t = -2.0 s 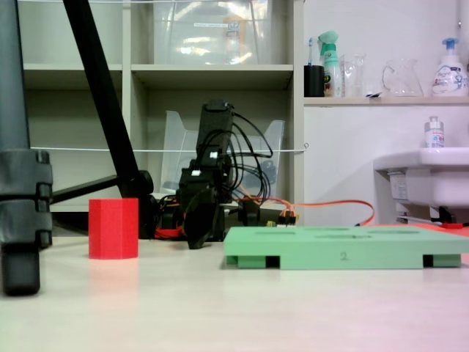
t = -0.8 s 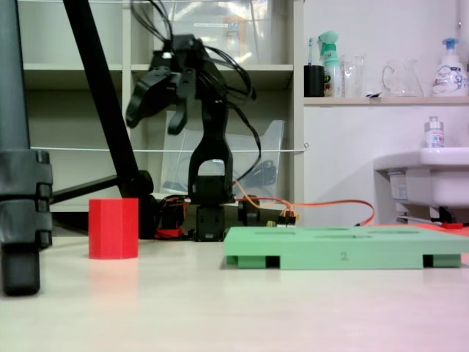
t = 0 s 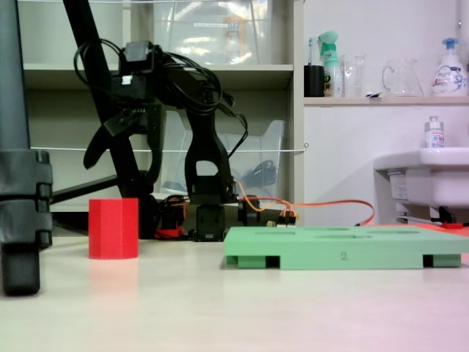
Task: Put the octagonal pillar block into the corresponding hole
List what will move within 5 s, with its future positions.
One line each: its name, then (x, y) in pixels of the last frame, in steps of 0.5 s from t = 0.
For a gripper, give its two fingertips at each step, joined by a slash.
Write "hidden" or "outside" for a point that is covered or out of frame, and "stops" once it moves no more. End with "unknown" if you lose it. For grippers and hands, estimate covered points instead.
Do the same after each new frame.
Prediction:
red octagonal pillar block: (114, 228) (114, 228) (114, 228) (115, 228) (117, 226) (151, 191) (253, 157) (344, 173) (367, 188) (378, 194) (390, 199)
gripper: (92, 177)/(143, 179) (94, 205)/(144, 204) (87, 210)/(139, 209) (86, 230)/(135, 228) (92, 222)/(137, 219) (124, 188)/(165, 188) (237, 142)/(279, 137) (321, 167)/(360, 157) (343, 185)/(383, 170) (361, 190)/(401, 172) (367, 202)/(408, 185)

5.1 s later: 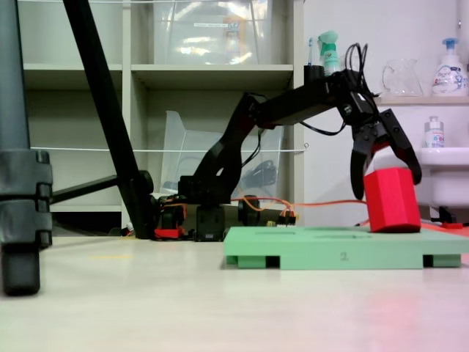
red octagonal pillar block: (392, 200) (390, 201) (389, 200) (385, 196) (377, 190) (367, 197) (371, 202) (386, 202) (389, 201) stops
gripper: (368, 204)/(409, 187) (372, 202)/(412, 185) (362, 199)/(402, 186) (362, 194)/(401, 180) (349, 185)/(387, 174) (343, 194)/(383, 186) (346, 204)/(387, 195) (364, 205)/(405, 192) (369, 199)/(410, 183) (378, 193)/(416, 180) (378, 179)/(416, 166)

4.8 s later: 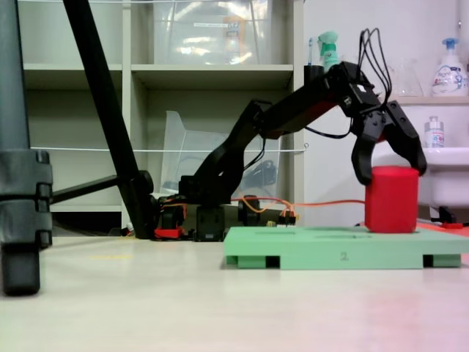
red octagonal pillar block: (391, 199) (385, 198) (383, 199) (388, 202) (395, 201) (392, 205) (391, 216) (391, 221) (393, 226) stops
gripper: (376, 185)/(414, 172) (375, 179)/(413, 165) (363, 183)/(403, 169) (367, 197)/(408, 181) (373, 204)/(413, 189) (370, 204)/(410, 190) (361, 216)/(403, 203) (353, 229)/(403, 216) (328, 112)/(370, 100) (169, 38)/(217, 49) (140, 62)/(152, 90)

